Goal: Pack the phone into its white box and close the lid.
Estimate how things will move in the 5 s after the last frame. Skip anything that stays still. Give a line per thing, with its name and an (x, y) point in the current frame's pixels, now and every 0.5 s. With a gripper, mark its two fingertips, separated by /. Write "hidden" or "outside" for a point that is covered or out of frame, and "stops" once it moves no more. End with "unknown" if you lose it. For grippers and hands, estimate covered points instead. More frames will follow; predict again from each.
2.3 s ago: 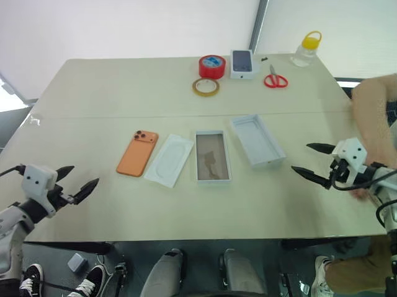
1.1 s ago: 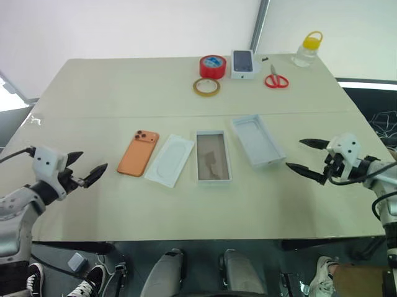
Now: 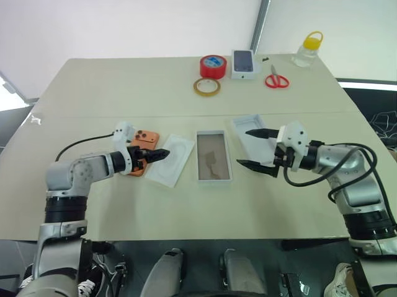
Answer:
white insert tray: (169, 160) (172, 161) (174, 162) (176, 163) (176, 157) (176, 150) (176, 143) (192, 156) (197, 160) stops
white box base with brown interior: (213, 157) (213, 157) (213, 157) (213, 157) (208, 159) (202, 162) (195, 164) stops
left gripper: (165, 153)/(170, 152) (167, 157)/(172, 155) (166, 162)/(171, 160) (167, 163)/(169, 162) (166, 158)/(169, 157) (165, 151)/(168, 150) (164, 145)/(167, 144) (180, 159)/(183, 156) (186, 156)/(189, 153) (189, 150)/(193, 146) (160, 142)/(171, 142)
right gripper: (245, 132)/(236, 160) (246, 131)/(236, 159) (246, 129)/(236, 157) (223, 147)/(215, 176) (209, 159)/(204, 186) (199, 169)/(196, 192) (189, 179)/(189, 198) (233, 155)/(229, 173) (233, 148)/(227, 165) (219, 143)/(213, 161) (197, 149)/(195, 157)

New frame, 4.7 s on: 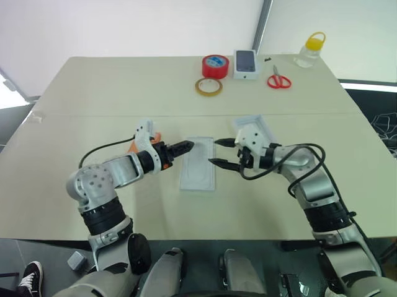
white insert tray: (198, 163) (196, 162) (195, 163) (195, 163) (195, 163) (194, 163) (193, 163) stops
white box base with brown interior: (198, 164) (196, 164) (195, 164) (195, 164) (195, 164) (194, 164) (193, 165) stops
white box lid with orange phone picture: (260, 141) (258, 141) (256, 140) (256, 140) (256, 140) (255, 141) (254, 141) stops
left gripper: (190, 147)/(194, 144) (139, 138)/(155, 140) (125, 139)/(141, 142) (116, 145)/(130, 144) (128, 148)/(132, 146) (133, 151)/(138, 148) (137, 156)/(143, 153) (136, 160)/(142, 157) (140, 163)/(145, 161) (145, 161)/(148, 160) (148, 158)/(151, 157)
right gripper: (214, 142)/(208, 160) (186, 153)/(186, 155) (192, 166)/(192, 168) (181, 141)/(181, 143) (146, 153)/(146, 155) (144, 156)/(144, 158) (142, 158)/(142, 160) (141, 158)/(141, 160) (147, 153)/(147, 155) (153, 152)/(153, 155) (169, 167)/(169, 172)

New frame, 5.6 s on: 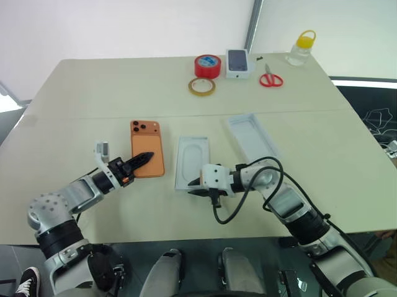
orange phone: (147, 148) (151, 145) (159, 143) (166, 147) (171, 149) (176, 152) (179, 153) (181, 154) (183, 153) (191, 154) (220, 156)
white insert tray: (192, 163) (184, 159) (178, 153) (179, 153) (179, 153) (179, 153) (179, 154) (181, 154) (183, 154) (191, 154) (220, 157)
white box base with brown interior: (192, 164) (184, 160) (178, 154) (179, 155) (179, 155) (179, 155) (179, 155) (181, 155) (183, 155) (191, 156) (220, 158)
white box lid with orange phone picture: (254, 140) (254, 140) (254, 140) (254, 140) (254, 140) (254, 140) (254, 140) (255, 140) (257, 141) (259, 141) (264, 140)
left gripper: (151, 155)/(154, 153) (155, 152)/(158, 150) (163, 150)/(165, 148) (169, 153)/(172, 151) (171, 154)/(175, 151) (173, 154)/(179, 150) (171, 154)/(176, 150) (157, 151)/(162, 150) (147, 150)/(151, 150) (168, 154)/(171, 155) (201, 158)/(204, 159)
right gripper: (187, 184)/(187, 192) (181, 182)/(181, 185) (178, 170)/(177, 182) (189, 161)/(186, 187) (196, 155)/(192, 180) (204, 150)/(198, 173) (203, 148)/(198, 171) (202, 146)/(199, 160) (201, 145)/(201, 147) (207, 152)/(207, 153) (236, 158)/(236, 160)

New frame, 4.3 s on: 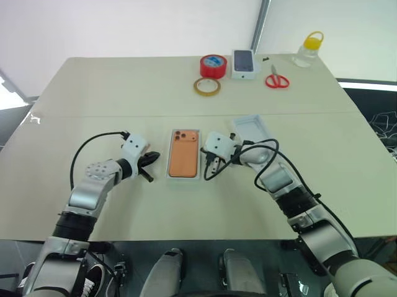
orange phone: (184, 153) (205, 155) (234, 157) stops
white insert tray: (184, 154) (205, 155) (234, 158) stops
white box base with brown interior: (184, 155) (205, 157) (234, 159) stops
white box lid with orange phone picture: (258, 141) (261, 141) (267, 140) (266, 139) (267, 139) (267, 139) (267, 139) (267, 139) (267, 138) (270, 131) (241, 90)
left gripper: (157, 153)/(160, 154) (186, 156)/(189, 157) (215, 159)/(218, 160) (208, 155)/(212, 157) (186, 140)/(195, 150) (181, 138)/(193, 159) (182, 141)/(197, 162) (185, 142)/(202, 162) (187, 143)/(205, 161) (187, 141)/(205, 160) (171, 121)/(191, 135)
right gripper: (200, 148)/(200, 150) (221, 156)/(221, 158) (251, 160)/(251, 162) (251, 154)/(248, 158) (260, 131)/(247, 148) (261, 134)/(251, 157) (259, 134)/(251, 163) (257, 134)/(253, 164) (257, 135)/(258, 159) (257, 127)/(258, 149) (231, 110)/(229, 111)

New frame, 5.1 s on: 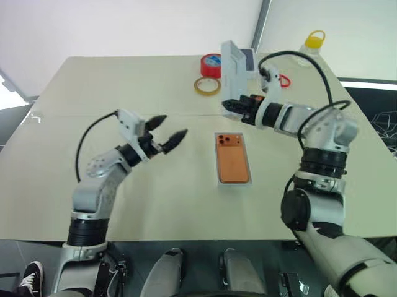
white box lid with orange phone picture: (234, 80) (211, 121) (194, 152) (203, 152) (220, 152) (220, 157) (220, 162) (223, 158) (233, 156) stops
left gripper: (167, 116)/(188, 129) (164, 125)/(178, 134) (168, 138)/(173, 141) (192, 150)/(195, 152) (210, 150)/(213, 151) (198, 156)/(201, 157) (188, 163)/(191, 164) (201, 158)/(204, 160) (209, 152)/(212, 153) stops
right gripper: (225, 106)/(221, 103) (208, 146)/(205, 144) (195, 177)/(192, 175) (200, 165)/(197, 163) (223, 156)/(220, 154) (231, 149)/(229, 149) (237, 144)/(236, 146) (238, 145)/(238, 147) (247, 144)/(247, 146) stops

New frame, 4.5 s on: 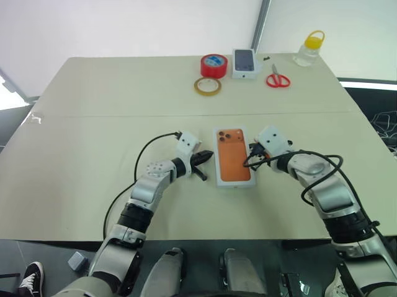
left gripper: (211, 152)/(214, 152) (208, 151)/(211, 151) (206, 150)/(209, 150) (208, 155)/(211, 155) (210, 161)/(213, 161) (211, 161)/(214, 161) (210, 159)/(213, 160) (206, 152)/(209, 152) (213, 141)/(216, 141) (202, 141)/(208, 145) (179, 143)/(191, 154)
right gripper: (249, 145)/(249, 147) (250, 145)/(249, 147) (250, 145)/(249, 147) (256, 152)/(255, 153) (252, 162)/(251, 164) (251, 159)/(250, 161) (249, 153)/(248, 155) (257, 134)/(256, 136) (240, 134)/(239, 136) (240, 138)/(236, 144) (250, 137)/(239, 152)

